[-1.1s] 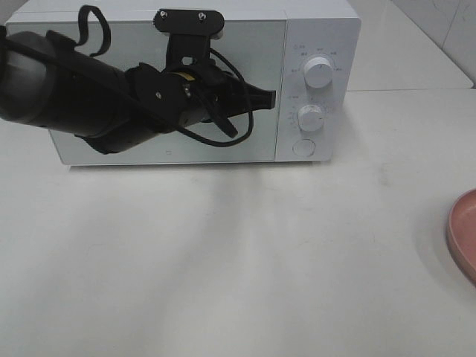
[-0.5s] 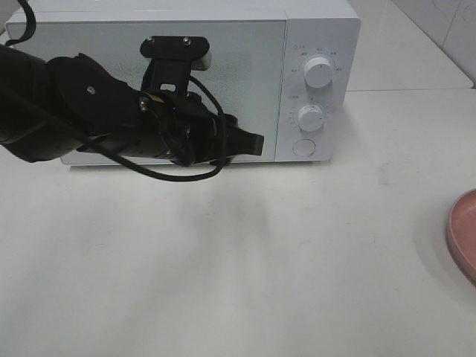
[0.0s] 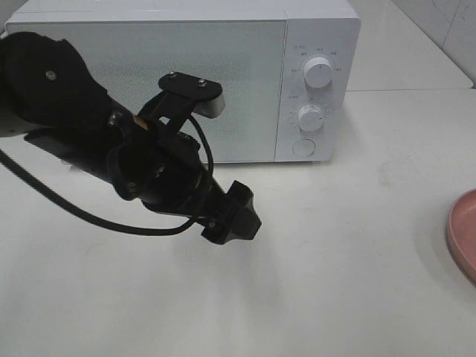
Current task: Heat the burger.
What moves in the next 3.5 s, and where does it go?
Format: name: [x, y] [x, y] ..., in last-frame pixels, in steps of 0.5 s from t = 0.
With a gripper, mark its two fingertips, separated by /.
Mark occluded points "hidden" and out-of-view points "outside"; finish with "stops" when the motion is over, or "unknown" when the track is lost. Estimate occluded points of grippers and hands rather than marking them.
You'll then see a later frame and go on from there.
black robot gripper: [257, 229]/[250, 199] [121, 205]/[125, 192] [6, 184]/[11, 171] outside outside outside outside outside

